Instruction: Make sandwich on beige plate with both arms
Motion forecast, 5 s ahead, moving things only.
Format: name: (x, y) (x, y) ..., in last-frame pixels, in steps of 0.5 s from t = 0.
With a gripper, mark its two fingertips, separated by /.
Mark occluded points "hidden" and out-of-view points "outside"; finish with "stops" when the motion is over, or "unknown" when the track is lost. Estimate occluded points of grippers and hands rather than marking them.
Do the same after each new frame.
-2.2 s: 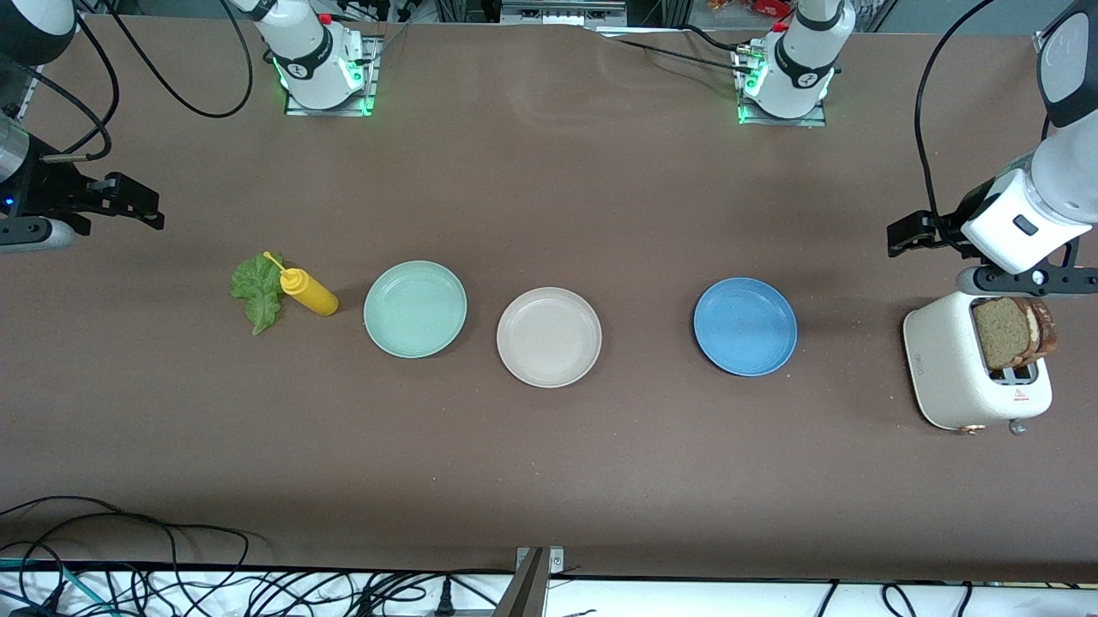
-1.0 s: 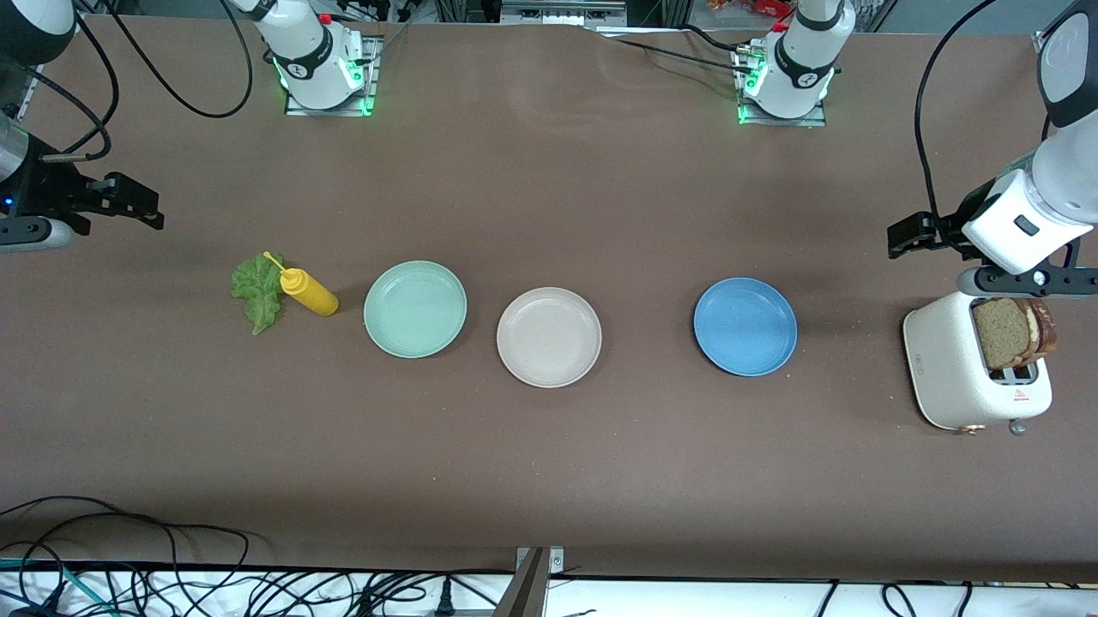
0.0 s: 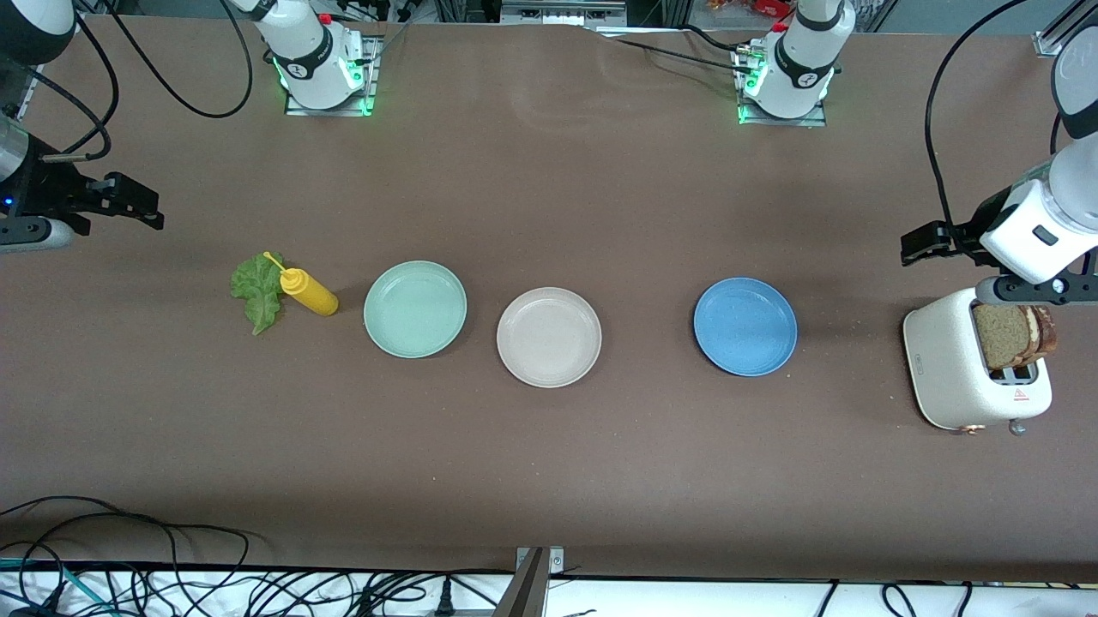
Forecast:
robot's left gripper: (905, 259)/(972, 259) (924, 265)/(990, 262) (935, 271)/(1001, 266) (952, 283)/(1018, 280) (970, 301)/(1035, 299) (983, 314)/(1045, 316) (986, 323)/(1046, 326) (982, 329)/(1041, 332) (976, 336)/(1033, 338) (967, 339)/(1024, 341) (962, 341)/(1018, 342)

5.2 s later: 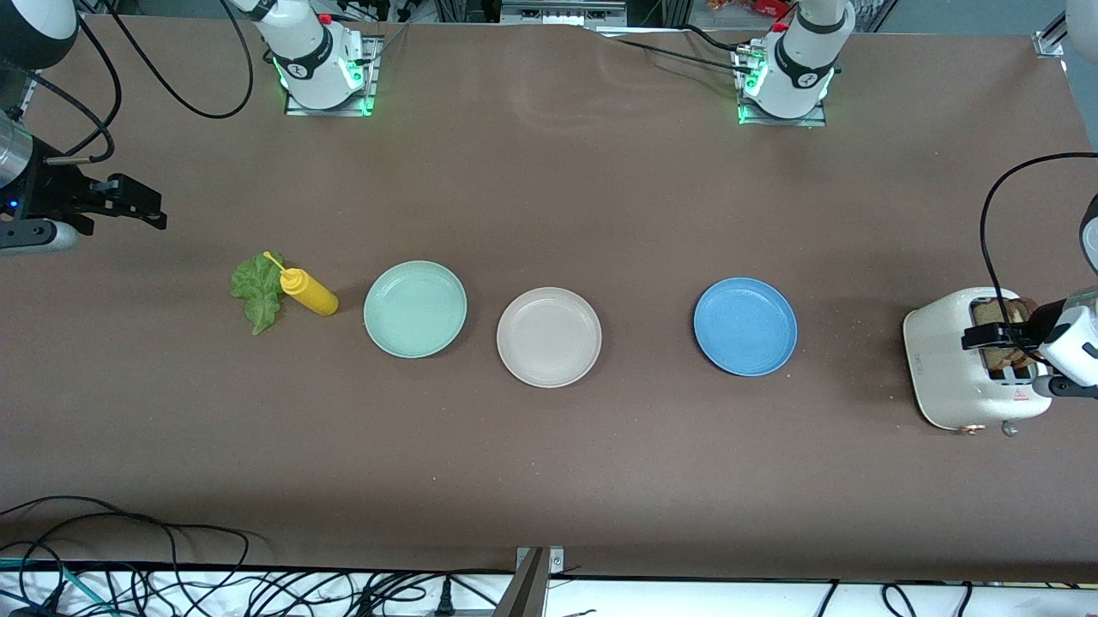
bread slice: (1000, 333) (1000, 333) (1000, 333) (998, 333) (995, 333) (992, 333) (997, 332) (1004, 331) (1010, 332) (950, 327) (838, 316)
robot's left gripper: (965, 343)/(1021, 344) (968, 342)/(1025, 344) (978, 342)/(1035, 345) (983, 344)/(1040, 348) (975, 346)/(1021, 348) (980, 341)/(998, 342) (990, 340)/(996, 340) (1008, 335)/(1014, 336) (1035, 333)/(1042, 334) (998, 331)/(1005, 333) (880, 317)/(885, 320)

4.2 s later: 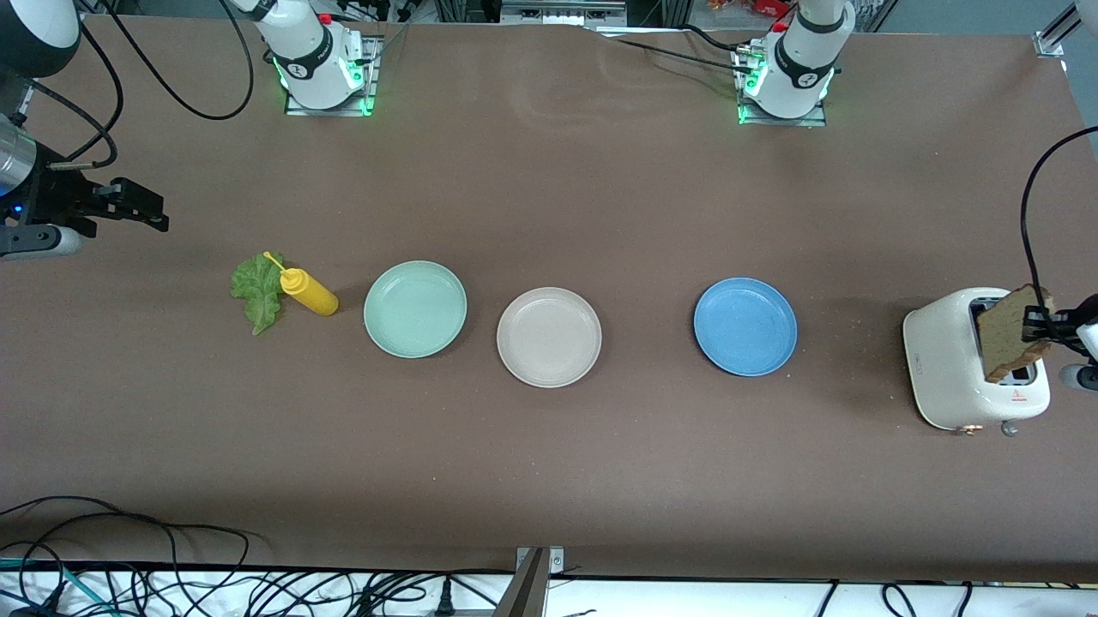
bread slice: (1012, 333) (899, 322) (787, 311) (684, 302) (613, 299) (560, 306) (534, 317) (534, 326) (537, 331) (543, 334) (549, 338)
robot's left gripper: (1024, 334)/(1031, 335) (954, 325)/(960, 328) (815, 312)/(820, 314) (692, 309)/(697, 310) (619, 307)/(624, 307) (563, 311)/(567, 311) (541, 324)/(545, 324) (542, 331)/(546, 331) (536, 334)/(540, 334) (538, 338)/(563, 344) (548, 347)/(574, 352)

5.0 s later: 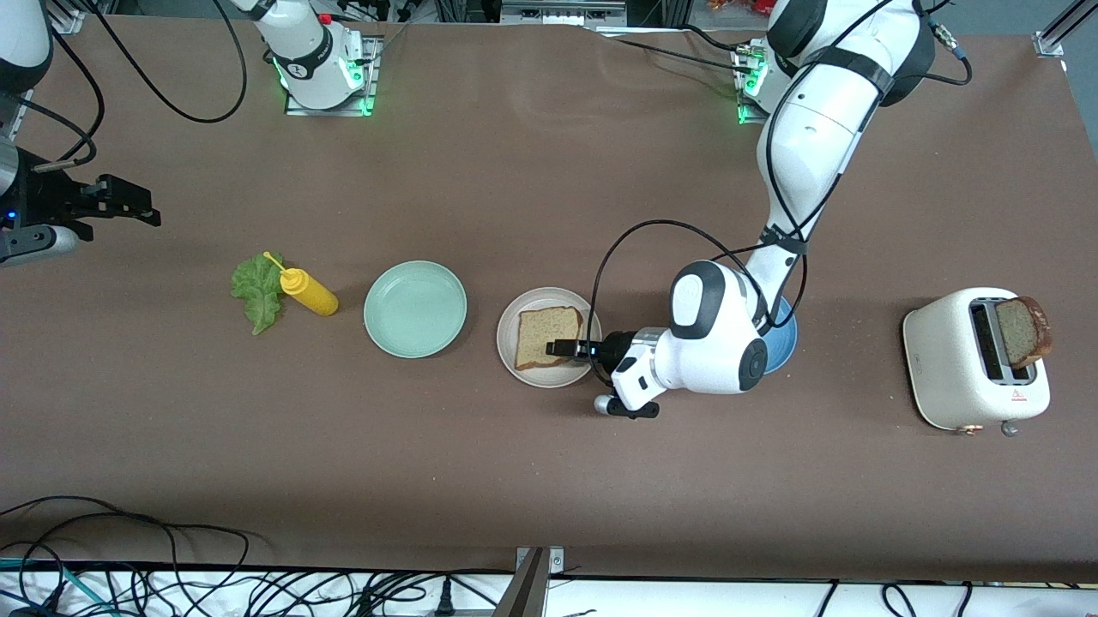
robot's left gripper: (548, 347)/(574, 352) (569, 362)/(603, 366) (600, 370)/(635, 376) (668, 377)/(707, 386) (730, 370)/(775, 379) (794, 369)/(845, 377) (836, 339)/(893, 345) (876, 294)/(940, 298) (895, 234)/(964, 237) (904, 214)/(976, 217) (903, 196)/(975, 200)
robot's right gripper: (93, 234)/(155, 220) (86, 241)/(149, 227) (86, 243)/(149, 227) (88, 244)/(150, 228) (77, 243)/(143, 229) (99, 236)/(161, 227) (154, 263)/(206, 257) (188, 268)/(233, 266) (218, 277)/(258, 277) (238, 288)/(256, 288) (238, 295)/(241, 294)

